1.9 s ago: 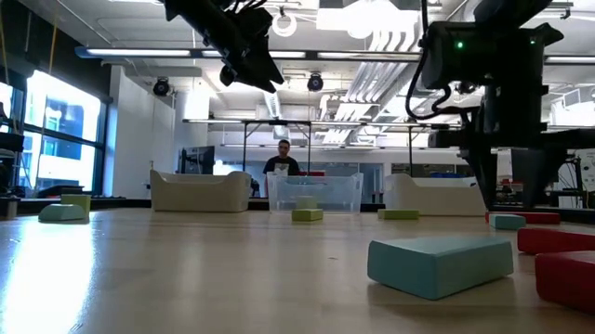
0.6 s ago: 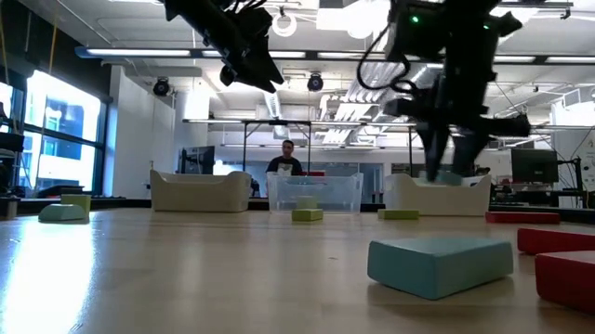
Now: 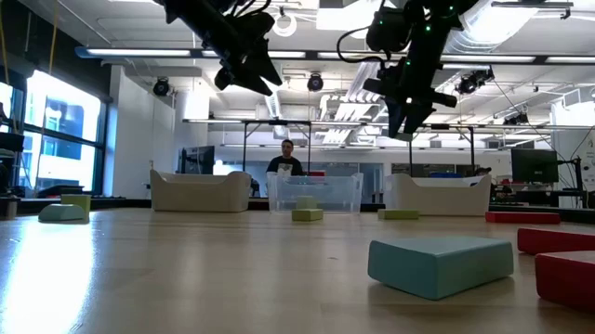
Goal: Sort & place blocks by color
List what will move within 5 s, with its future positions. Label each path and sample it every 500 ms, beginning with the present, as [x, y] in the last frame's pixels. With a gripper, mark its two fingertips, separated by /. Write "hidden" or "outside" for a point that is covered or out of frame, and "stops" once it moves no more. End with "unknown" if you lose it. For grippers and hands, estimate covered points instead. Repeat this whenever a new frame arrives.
teal block: [401, 135] [419, 144] [423, 167] [427, 186] hidden hidden hidden hidden hidden hidden hidden
robot's left gripper: [271, 93]/[279, 86] [266, 97]/[275, 89] [250, 110]/[261, 102] [249, 112]/[259, 104] [232, 122]/[246, 113] [200, 128]/[214, 119] [143, 137]/[155, 126] [51, 140]/[59, 128] outside outside outside
robot's right gripper: [393, 138]/[401, 139] [413, 149]/[421, 149] [419, 185]/[426, 184] [422, 194]/[430, 193] [413, 187]/[424, 186] [397, 164]/[407, 164] [407, 165]/[418, 165] [408, 164]/[420, 163] [399, 160]/[409, 160] [395, 158]/[404, 158] [394, 157]/[403, 157]

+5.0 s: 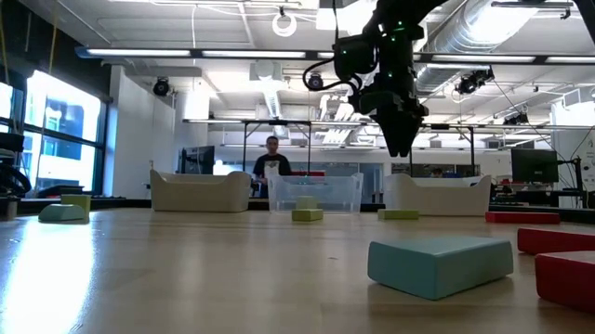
red block: hidden hidden hidden hidden [167, 91] [174, 106] [185, 131] [196, 157] [195, 172] hidden hidden
robot's left gripper: outside outside outside outside [144, 106]/[152, 98] [183, 109]/[191, 104] [185, 123]/[193, 121] [190, 162]/[197, 161] [188, 175]/[197, 174] [189, 176]/[201, 174] [200, 164]/[210, 162]
robot's right gripper: [394, 157]/[403, 157] [394, 157]/[403, 157] [394, 157]/[403, 157] [391, 156]/[401, 157] [375, 155]/[384, 157] [339, 145]/[348, 150] [313, 132]/[318, 135] [312, 130]/[318, 132] [312, 129]/[321, 134] [316, 134]/[329, 142] [312, 130]/[328, 140]

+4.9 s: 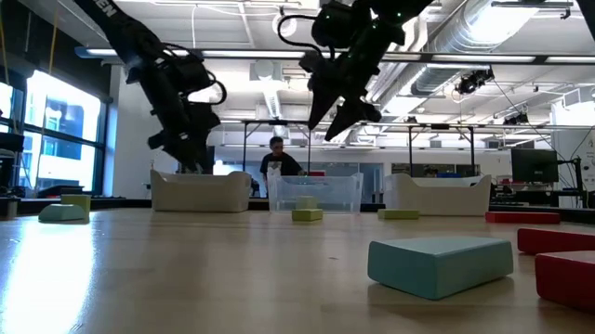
long red block: [570, 243] [570, 243] [570, 243] [570, 243] [570, 243] [570, 243] [570, 243] [570, 243] [570, 243] [562, 245] [496, 145]
robot's left gripper: [195, 168]/[206, 166] [212, 157]/[220, 155] [223, 140]/[228, 137] [227, 132]/[231, 128] [222, 135]/[226, 130] [222, 132]/[228, 123] [216, 121]/[220, 106] [212, 117]/[216, 100] [212, 117]/[216, 100] [211, 117]/[215, 100] [204, 106]/[211, 78]
robot's right gripper: [310, 129]/[325, 140] [338, 136]/[358, 145] [384, 134]/[406, 140] [419, 116]/[444, 126] [494, 90]/[524, 105] [561, 66]/outside outside outside outside outside [500, 152]/[508, 154]

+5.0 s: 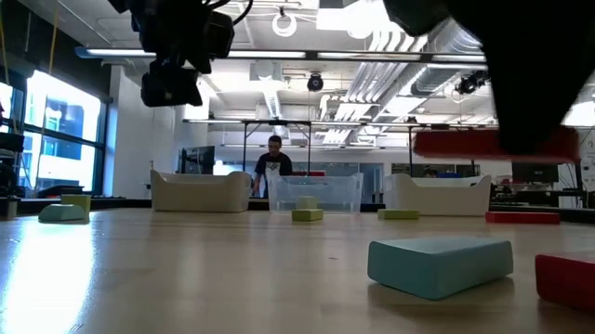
long red block: [496, 145] [417, 130] [339, 115] [274, 102] [264, 97] [262, 97] [262, 98] [264, 99] [266, 100] [265, 101] [264, 105]
robot's left gripper: [204, 106]/[211, 78] [243, 88]/[253, 59] [251, 101]/[260, 78] [254, 100]/[263, 80] [254, 100]/[263, 80] [253, 103]/[263, 84] [254, 103]/[260, 92] [258, 97]/[263, 88] [252, 105]/[260, 90] [255, 101]/[259, 94] [256, 99]/[257, 96]
robot's right gripper: [500, 152]/[508, 154] [377, 112]/[382, 113] [310, 108]/[314, 108] [279, 108]/[283, 108] [271, 105]/[274, 104] stops

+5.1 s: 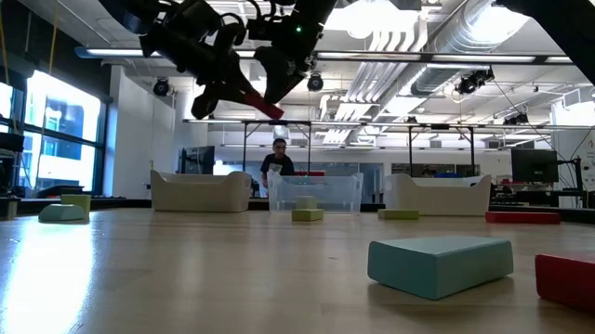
long red block: [263, 106] [232, 135] [217, 157] [205, 175] hidden hidden hidden hidden hidden hidden hidden
green block: [307, 214] [307, 214] [307, 214] [307, 214] [307, 214] [307, 214] [307, 214] [307, 214] [310, 214] [308, 214] [306, 187]
robot's left gripper: [254, 102]/[256, 99] [225, 129]/[227, 128] [206, 154]/[208, 153] [201, 160]/[208, 158] [212, 150]/[220, 145] [227, 117]/[234, 110] [225, 109]/[231, 101] stops
robot's right gripper: [267, 105]/[274, 103] [273, 110]/[286, 108] [277, 117]/[286, 120] [282, 120]/[286, 123] [294, 117]/[291, 124] [311, 151]/[299, 156] [305, 160]/[290, 162] [316, 201]/[299, 200] [318, 211]/[301, 210] [314, 220]/[304, 219] [312, 209]/[307, 209]

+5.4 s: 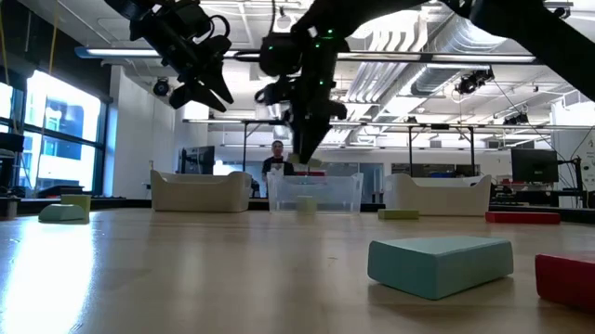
green block: [304, 161] [311, 176] [319, 191] [326, 207] stops
robot's left gripper: [224, 109]/[231, 102] [224, 110]/[231, 102] [223, 110]/[231, 102] [225, 110]/[233, 102] [230, 108]/[237, 99] [226, 109]/[233, 99] [198, 116]/[204, 108] [193, 110]/[198, 101] [186, 102]/[189, 90] [178, 93]/[182, 80] [180, 96]/[185, 84]
robot's right gripper: [304, 162]/[300, 161] [307, 152]/[308, 151] [318, 180]/[320, 180] [323, 192]/[326, 193] [324, 172]/[327, 174] [325, 119]/[329, 128] [335, 85]/[337, 101] [363, 38]/[354, 65] outside/[370, 34] outside/[386, 31] [499, 157]/[402, 170]

